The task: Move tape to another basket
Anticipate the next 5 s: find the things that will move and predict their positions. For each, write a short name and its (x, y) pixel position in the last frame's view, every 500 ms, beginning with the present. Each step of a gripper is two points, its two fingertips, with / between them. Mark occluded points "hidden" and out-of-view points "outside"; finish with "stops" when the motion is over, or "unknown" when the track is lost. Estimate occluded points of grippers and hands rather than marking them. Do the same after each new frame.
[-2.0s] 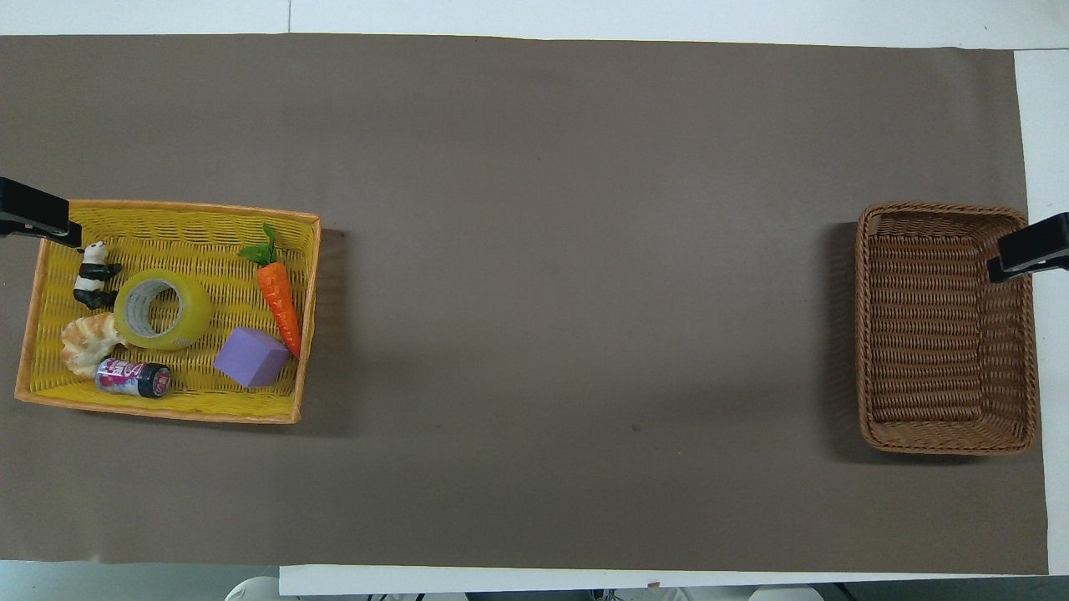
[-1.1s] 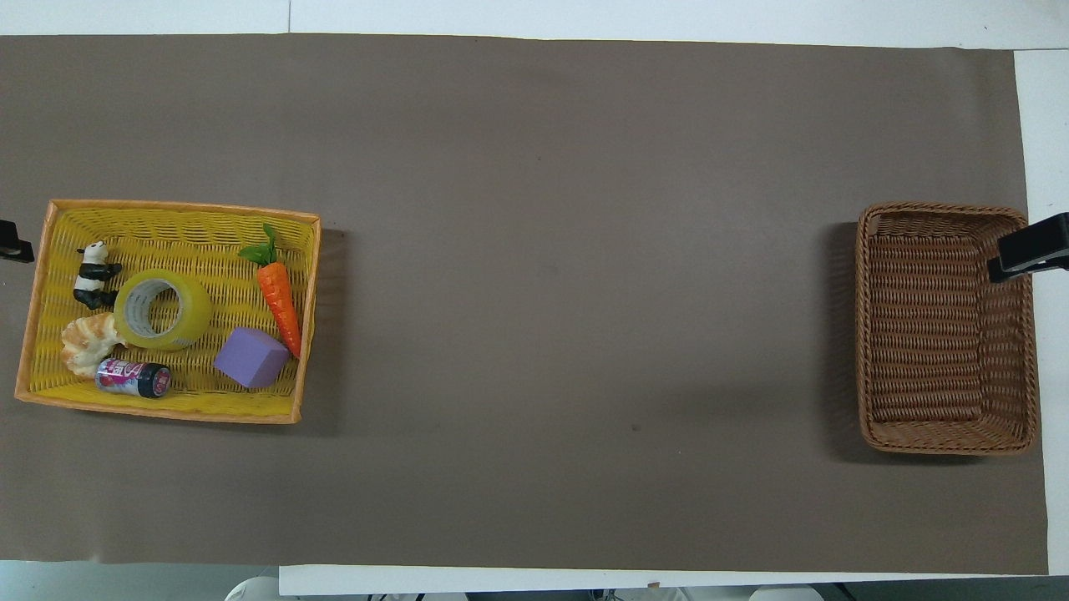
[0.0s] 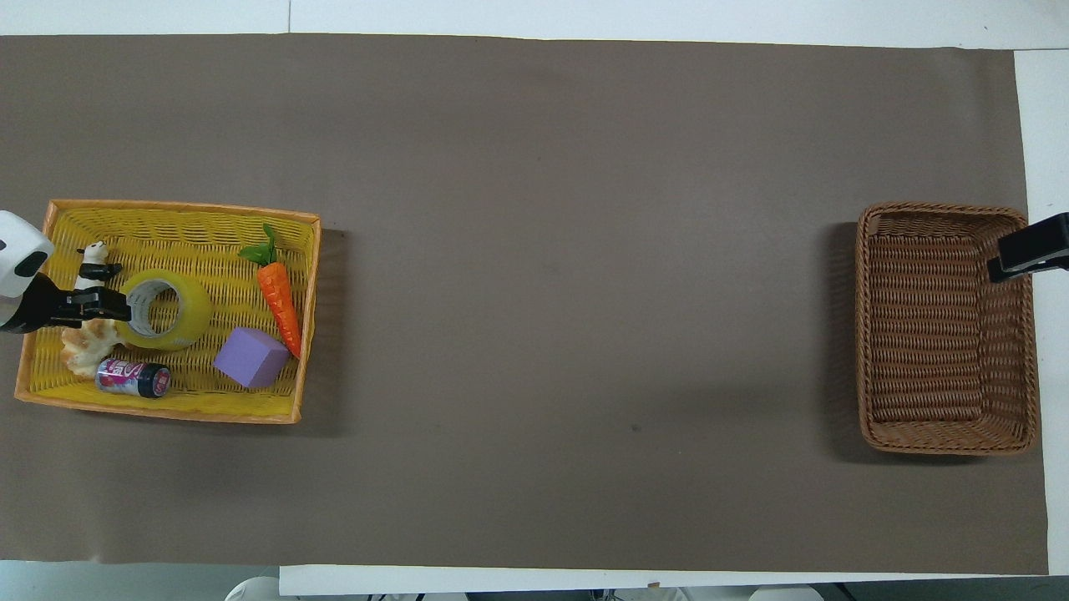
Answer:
yellow tape roll: (162, 309) (162, 309) (163, 309) (165, 309) (167, 309) (172, 308) (179, 307) (179, 307) (184, 291) (273, 238) (422, 234)
robot's left gripper: (122, 312)/(75, 319) (136, 315)/(90, 318) (153, 318)/(110, 319) (156, 318)/(118, 318) (156, 319)/(120, 319) (167, 319)/(131, 319) (177, 320)/(141, 319) (179, 324)/(149, 323) (138, 291)/(124, 292) (282, 247)/(265, 249) (425, 247)/(409, 253)
robot's right gripper: outside/(996, 272) outside/(996, 272) outside/(996, 272) outside/(996, 272) outside/(996, 272) outside/(996, 272) outside/(996, 272) outside/(996, 272) outside/(996, 272) outside/(996, 274) (985, 263)/(919, 269)

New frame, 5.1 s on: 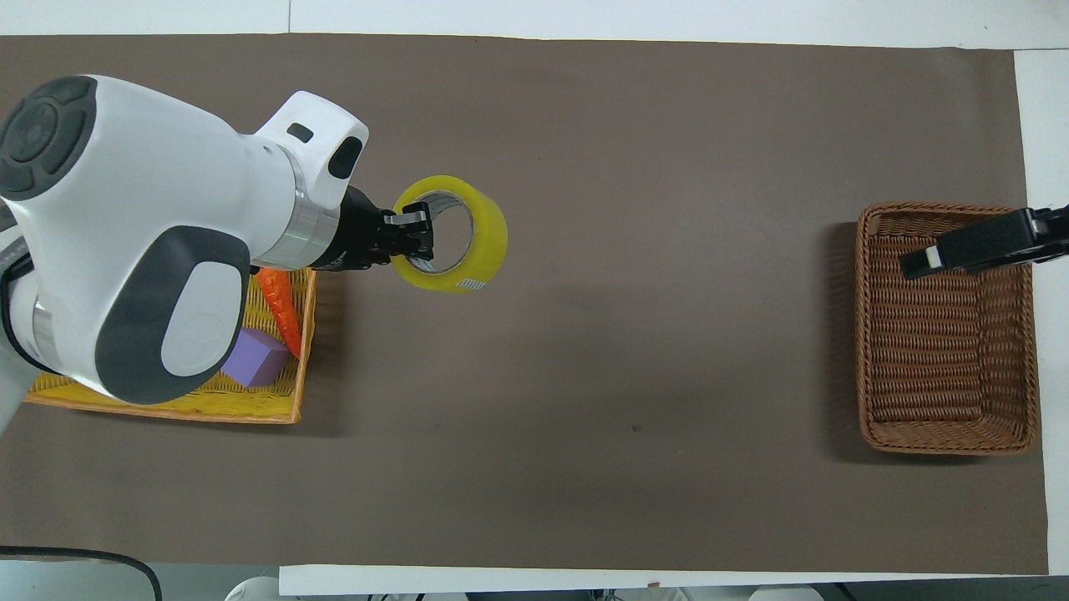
yellow tape roll: (449, 234) (440, 232) (439, 232) (439, 235) (438, 239) (438, 240) (438, 241) (439, 242) (445, 238) (606, 242) (854, 271)
robot's left gripper: (422, 248)/(407, 253) (414, 246)/(399, 252) (415, 246)/(399, 252) (416, 250)/(400, 255) (415, 253)/(400, 258) (415, 254)/(400, 260) (415, 255)/(400, 261) (417, 256)/(402, 262) (390, 217)/(324, 246) (160, 175)/(85, 205) (15, 192)/outside
robot's right gripper: (956, 264)/(899, 268) (807, 266)/(781, 256) (603, 259)/(569, 240) (529, 268)/(486, 250) (514, 261)/(471, 240) (495, 261)/(450, 242) (481, 254)/(453, 242) (482, 254)/(455, 243) (489, 251)/(463, 239) (616, 231)/(597, 220) (903, 280)/(897, 276)

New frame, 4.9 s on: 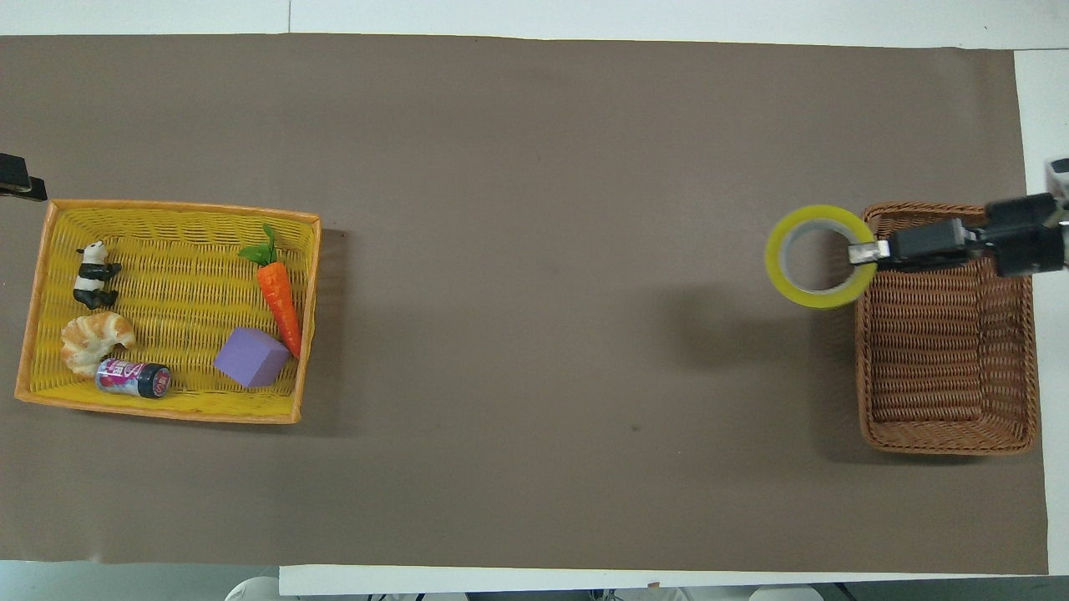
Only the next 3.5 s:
yellow tape roll: (822, 257) (958, 316) (942, 323) (932, 336) (940, 331) (947, 319) stops
robot's left gripper: (33, 190)/outside (19, 194)/outside (18, 206)/outside (13, 226)/outside (3, 247)/outside (27, 251)/outside stops
robot's right gripper: (846, 261)/(839, 254) (992, 317)/(988, 316) (972, 320)/(969, 321) (959, 332)/(954, 334) (976, 322)/(962, 330) (1020, 284)/(992, 305) (1060, 253)/(1002, 286) outside/(1007, 288)

